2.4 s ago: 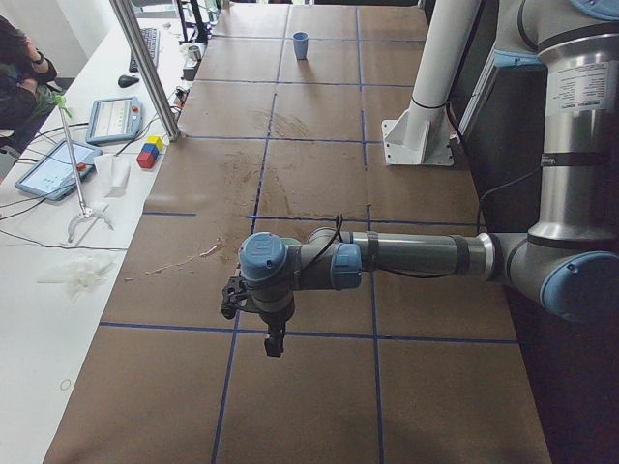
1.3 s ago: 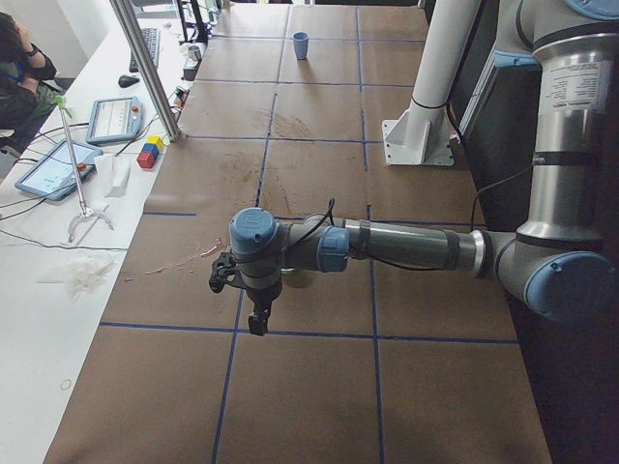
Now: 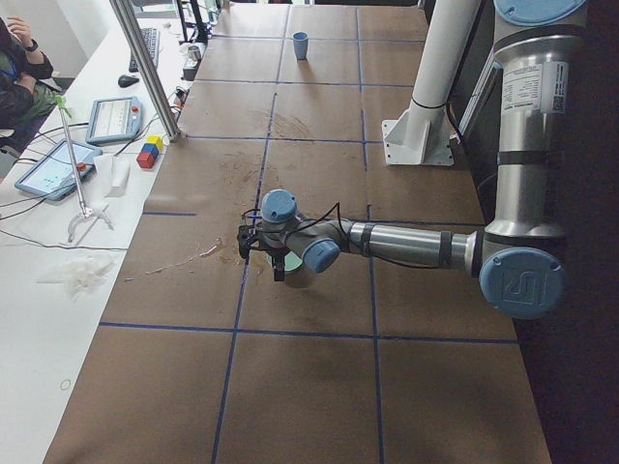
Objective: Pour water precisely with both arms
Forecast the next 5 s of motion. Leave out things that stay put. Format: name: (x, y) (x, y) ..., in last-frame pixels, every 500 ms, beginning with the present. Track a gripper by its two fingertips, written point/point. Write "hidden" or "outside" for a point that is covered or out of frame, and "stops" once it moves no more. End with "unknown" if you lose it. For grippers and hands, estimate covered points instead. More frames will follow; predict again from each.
light green bowl: (286, 256) (286, 256) (286, 256) (286, 256) (284, 237) (281, 208) (280, 175) (286, 145) (289, 142) (292, 139) (294, 137)
robot's left gripper: (279, 277)/(277, 250) (286, 286)/(284, 260) (288, 284)/(286, 260) (287, 274)/(286, 270) (290, 263)/(290, 262) (283, 229)/(283, 228) (283, 185)/(283, 184) (295, 150)/(295, 149) (299, 140)/(299, 139) (299, 144)/(299, 144) (300, 147)/(298, 141)

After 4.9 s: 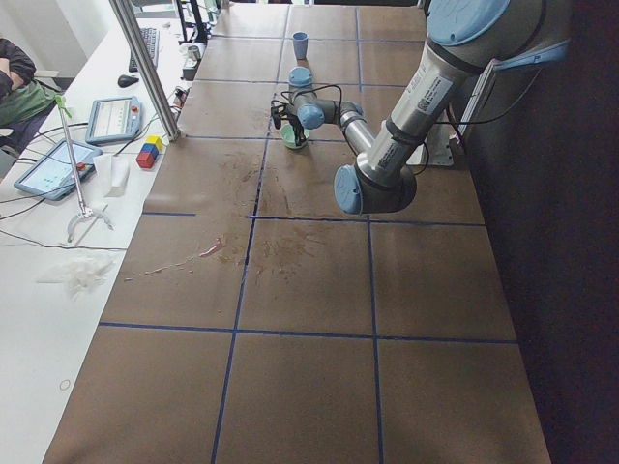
robot's left gripper: (299, 146)/(298, 143) (298, 151)/(293, 135) (292, 164)/(291, 145) (285, 180)/(288, 161) (286, 178)/(288, 159) stops
robot's right gripper: (311, 1)/outside (310, 1)/outside (308, 0)/outside (306, 3)/outside (311, 13)/(309, 6) (317, 22)/(316, 13) (318, 24)/(317, 15) (316, 35)/(317, 26) (318, 48)/(319, 37) (312, 53)/(314, 42) (308, 57)/(310, 46)

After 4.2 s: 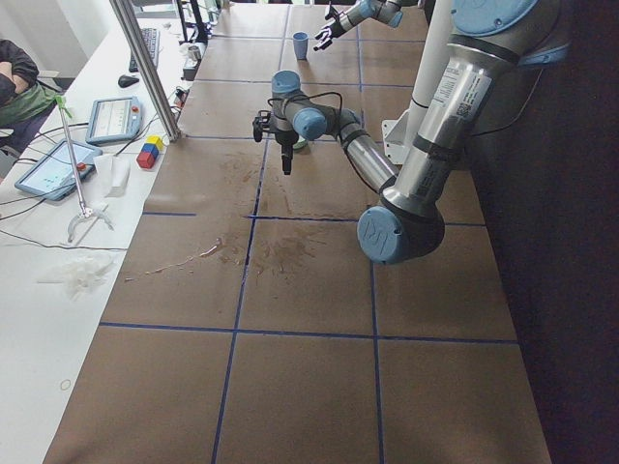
robot's right gripper: (316, 50)/(318, 40) (310, 55)/(312, 44) (308, 57)/(310, 46) (306, 58)/(308, 46) (303, 54)/(306, 42) (299, 51)/(303, 39) (296, 52)/(300, 41) (295, 51)/(299, 39) (294, 49)/(298, 38) stops

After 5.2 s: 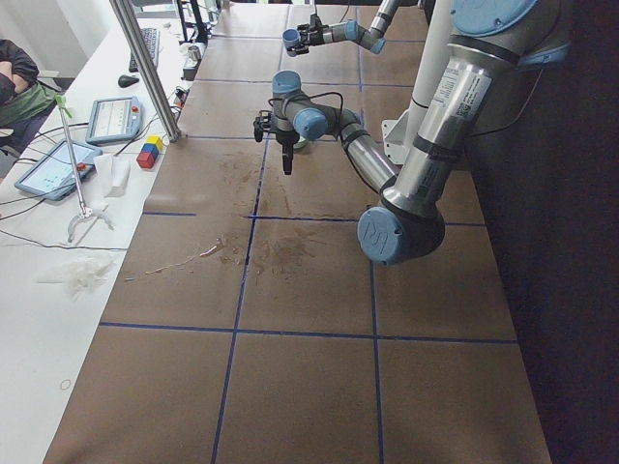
blue cup: (292, 43) (290, 51) (287, 59) (284, 67) hidden hidden hidden hidden hidden hidden hidden
robot's right gripper: (289, 50)/(290, 37) (282, 60)/(282, 45) (284, 67)/(282, 51) (281, 79)/(278, 62) (285, 92)/(281, 72) (289, 102)/(285, 83) (288, 108)/(284, 88) (290, 106)/(285, 87) stops

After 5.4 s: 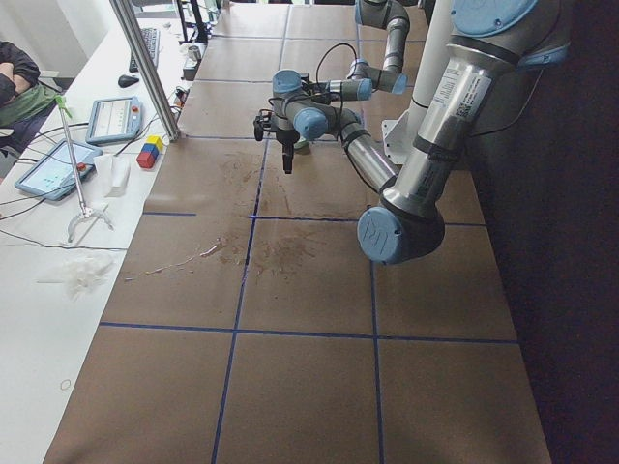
blue cup: hidden hidden hidden hidden hidden (291, 70) (290, 52) (292, 40) stops
robot's right gripper: (290, 103)/(286, 86) (290, 102)/(286, 85) (291, 100)/(287, 82) (293, 104)/(288, 84) (293, 102)/(289, 85) (289, 83)/(286, 69) (288, 61)/(287, 48) (290, 46)/(290, 33) (292, 40)/(294, 30) stops

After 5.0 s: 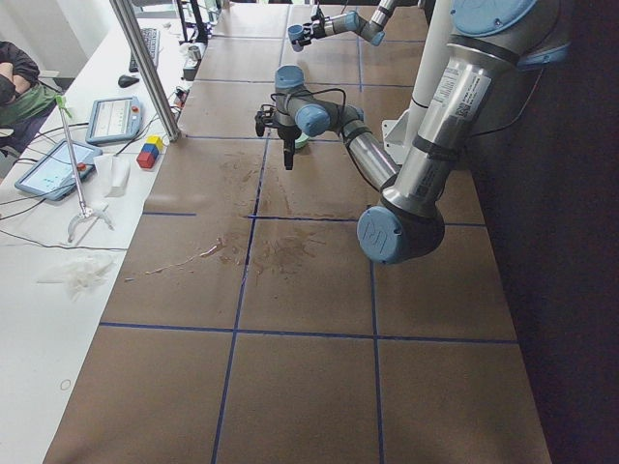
robot's right gripper: (294, 43)/(297, 33) (295, 47)/(297, 37) (295, 49)/(297, 40) (294, 50)/(297, 40) (295, 50)/(298, 39) (294, 48)/(297, 37) (293, 42)/(296, 33) (293, 38)/(296, 28) (289, 33)/(291, 23) (278, 20)/(280, 10) (277, 15)/(279, 6)

